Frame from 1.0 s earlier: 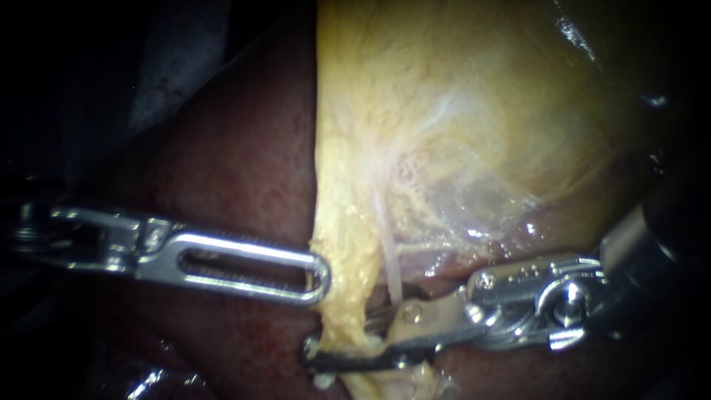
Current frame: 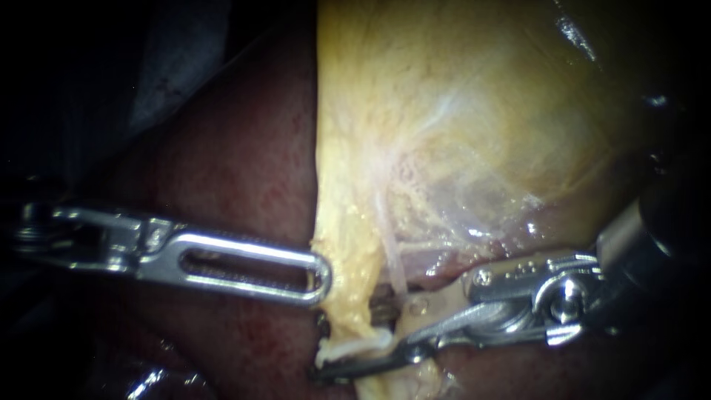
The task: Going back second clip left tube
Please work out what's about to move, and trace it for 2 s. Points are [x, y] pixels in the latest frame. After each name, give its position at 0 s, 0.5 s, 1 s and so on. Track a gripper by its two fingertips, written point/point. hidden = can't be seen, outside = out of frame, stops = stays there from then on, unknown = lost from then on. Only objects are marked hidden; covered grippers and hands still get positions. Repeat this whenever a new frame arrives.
left gripper: [331, 279]/[322, 274] [329, 277]/[321, 273] [328, 276]/[320, 271] [331, 276]/[322, 272] [346, 275]/[337, 272]
right gripper: [321, 319]/[312, 376] [370, 294]/[363, 356] [419, 270]/[414, 336] [473, 222]/[472, 290] [497, 202]/[499, 272]

